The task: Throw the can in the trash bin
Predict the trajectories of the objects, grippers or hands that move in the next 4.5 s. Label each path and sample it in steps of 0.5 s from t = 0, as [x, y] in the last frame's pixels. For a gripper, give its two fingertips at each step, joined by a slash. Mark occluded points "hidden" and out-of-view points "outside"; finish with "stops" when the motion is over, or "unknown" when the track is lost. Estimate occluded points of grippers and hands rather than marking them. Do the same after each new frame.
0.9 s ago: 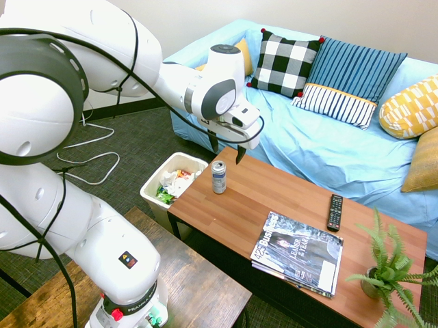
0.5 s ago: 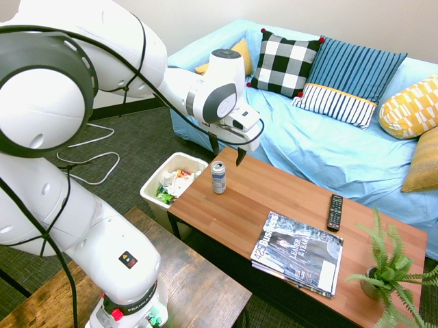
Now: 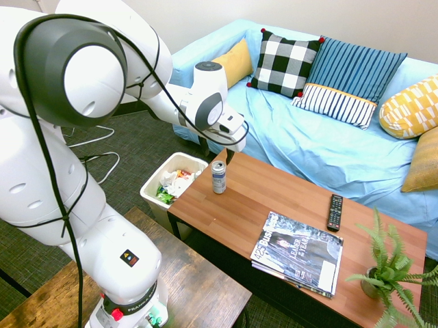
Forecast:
silver and blue drink can: [219, 178] [219, 178] [219, 178] [219, 178] [219, 178] [221, 174] [214, 158] [195, 148] [176, 152] [172, 165]
gripper: [229, 162]/[210, 153] [224, 163]/[206, 155] [225, 170]/[208, 162] [225, 175]/[209, 168] [229, 177]/[213, 169] [226, 175]/[216, 170] [222, 156]/[212, 152] [202, 143]/[192, 140] [179, 146]/[169, 143] [175, 152]/[165, 150]

